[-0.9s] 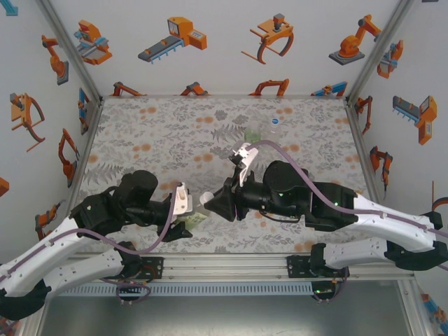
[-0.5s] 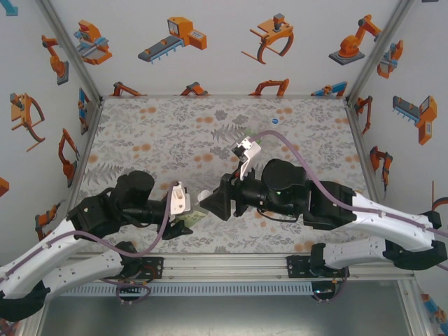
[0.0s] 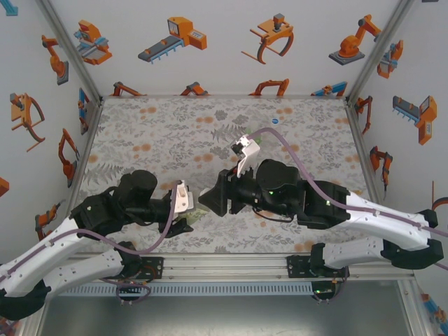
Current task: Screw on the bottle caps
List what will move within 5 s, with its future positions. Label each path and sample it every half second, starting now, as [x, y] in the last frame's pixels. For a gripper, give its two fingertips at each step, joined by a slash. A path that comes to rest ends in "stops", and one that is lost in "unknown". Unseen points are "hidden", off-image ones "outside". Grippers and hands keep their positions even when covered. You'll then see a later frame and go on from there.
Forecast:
clear bottle with yellow label: [191, 215] [193, 213] [210, 192] [225, 167] [229, 143] [231, 134] stops
white bottle cap: [206, 195] hidden hidden hidden hidden hidden hidden [233, 117] stops
robot's left gripper: [198, 206]/[200, 224] [199, 206]/[200, 224] [190, 192]/[197, 223] [178, 187]/[194, 212] [174, 189]/[193, 209] [174, 189]/[193, 208] [174, 190]/[193, 209] [170, 184]/[191, 201] [156, 167]/[181, 180] [134, 161]/[160, 166] [122, 159]/[146, 159]
robot's right gripper: [202, 182]/[212, 176] [201, 180]/[209, 176] [213, 165]/[222, 161] [223, 133]/[232, 131] [225, 107]/[233, 104] [224, 105]/[231, 103] [222, 107]/[234, 103] [233, 102]/[251, 96] [266, 135]/[293, 129] [293, 161]/[318, 160] [301, 163]/[325, 165]

